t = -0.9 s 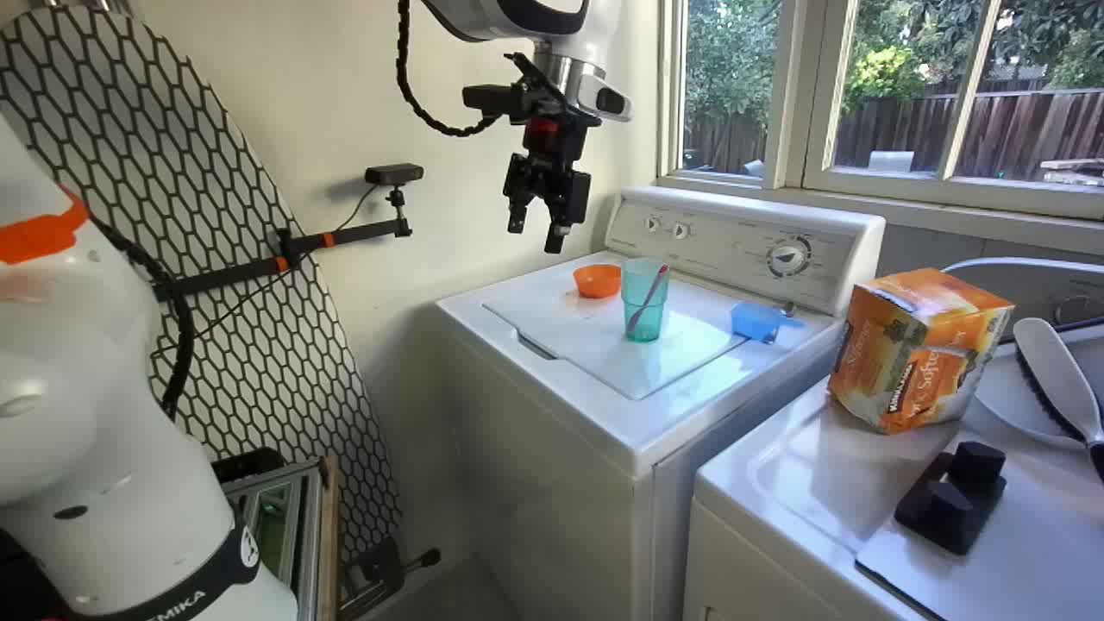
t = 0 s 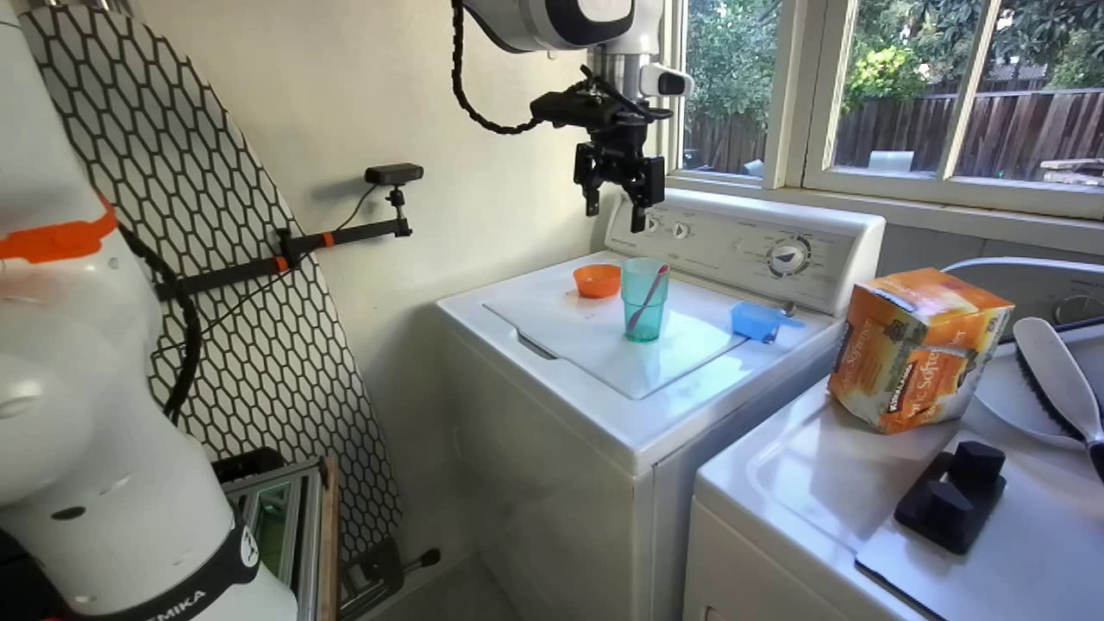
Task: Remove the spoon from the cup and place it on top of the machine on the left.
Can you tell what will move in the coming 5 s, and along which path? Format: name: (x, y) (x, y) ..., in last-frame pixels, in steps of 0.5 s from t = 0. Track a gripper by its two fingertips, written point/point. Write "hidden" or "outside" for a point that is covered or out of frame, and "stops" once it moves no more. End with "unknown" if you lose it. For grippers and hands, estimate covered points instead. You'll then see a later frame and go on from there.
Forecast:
gripper: (636, 233)/(593, 219) (657, 233)/(613, 219) (662, 241)/(618, 223) (669, 264)/(627, 246) (682, 266)/(643, 249) (675, 269)/(642, 253) (669, 272)/(641, 256) (667, 275)/(646, 263) (668, 271)/(652, 262) stops

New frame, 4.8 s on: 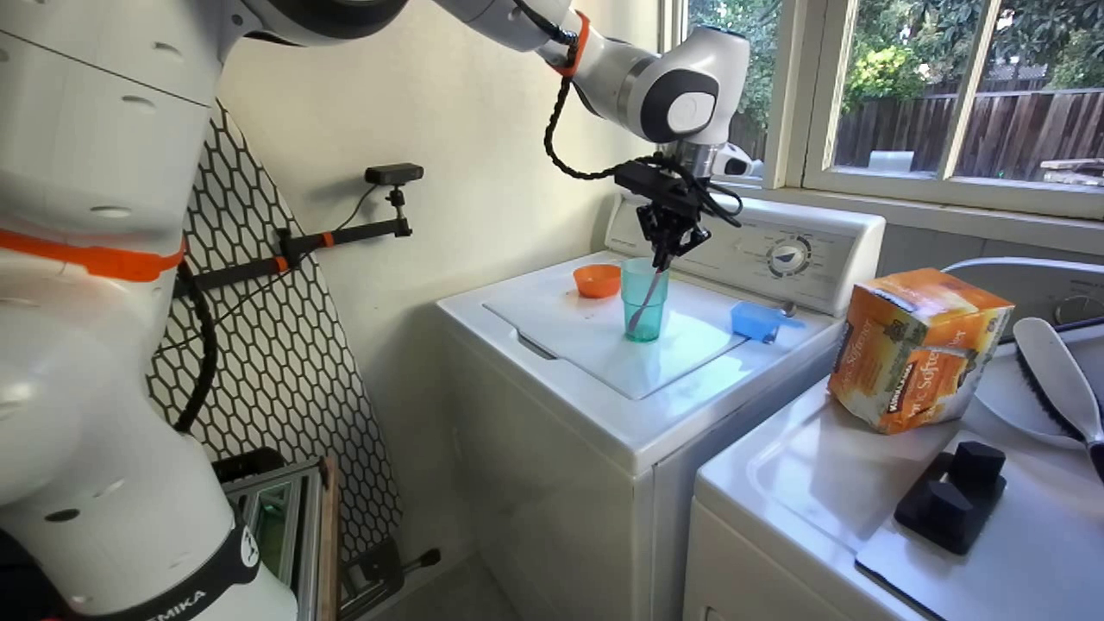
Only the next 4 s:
pink plastic spoon: (645, 300) (648, 270) (651, 236) (656, 206) (643, 196) (638, 218) (638, 250) (638, 282) (637, 298)
gripper: (662, 272)/(658, 270) (662, 248)/(657, 246) (658, 198)/(652, 198) (650, 158)/(645, 160) (622, 153)/(617, 156) (611, 184)/(608, 188) (605, 238)/(601, 241) (610, 261)/(604, 267) (614, 260)/(588, 280)

